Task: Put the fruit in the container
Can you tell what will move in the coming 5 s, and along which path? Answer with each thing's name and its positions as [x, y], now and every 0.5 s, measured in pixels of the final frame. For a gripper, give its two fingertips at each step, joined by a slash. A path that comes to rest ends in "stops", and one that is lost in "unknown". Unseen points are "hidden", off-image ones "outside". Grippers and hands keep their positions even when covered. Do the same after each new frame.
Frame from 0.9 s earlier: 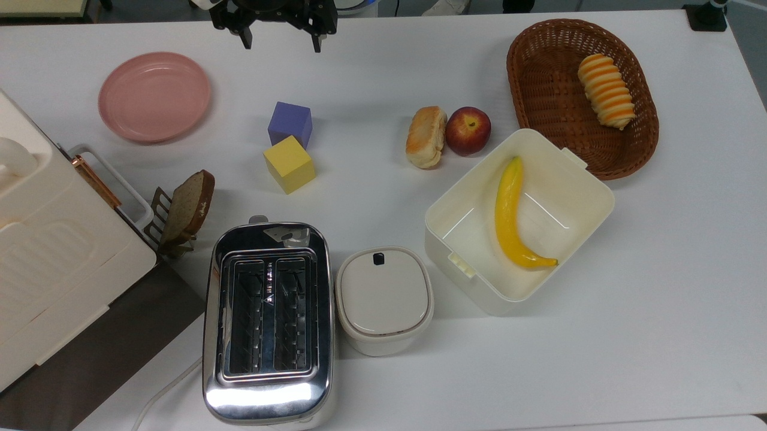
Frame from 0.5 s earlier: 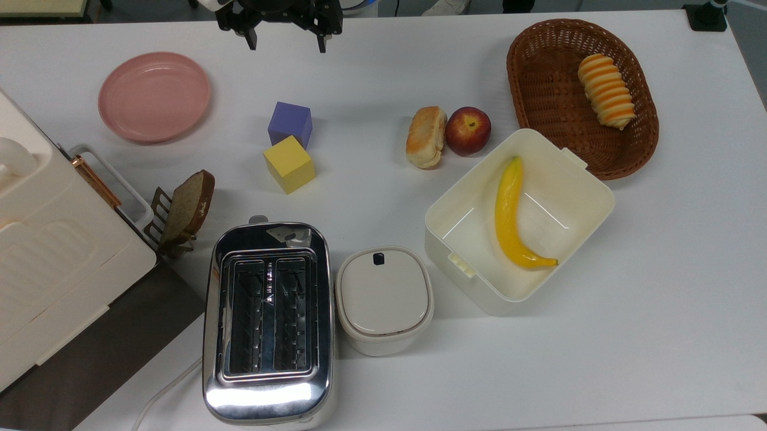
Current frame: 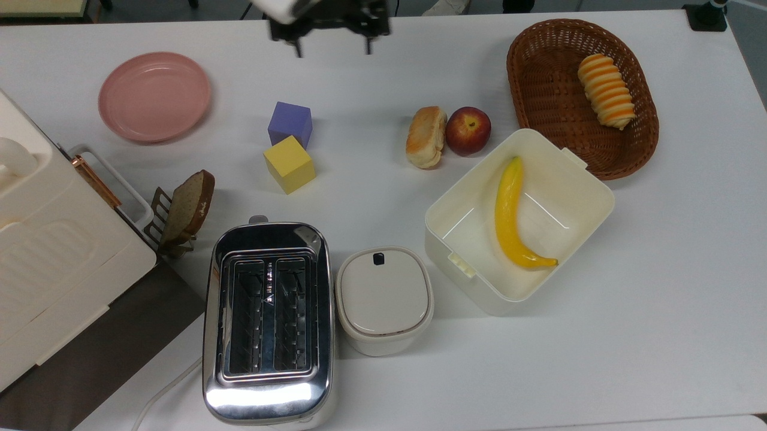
red apple: [467, 131] [467, 131] [467, 131] [465, 134] [467, 110] [474, 92] [497, 138] [507, 192] [475, 227] [452, 239] [453, 238]
gripper: [304, 52]/[367, 49] [407, 85]/[458, 65] [448, 120]/[479, 88] [451, 147]/[475, 117] [450, 129]/[476, 103] [454, 86]/[497, 61] [471, 146]/[520, 129] [484, 204]/[526, 192] [489, 206]/[538, 192] [441, 132]/[503, 124] [321, 33]/[387, 38]

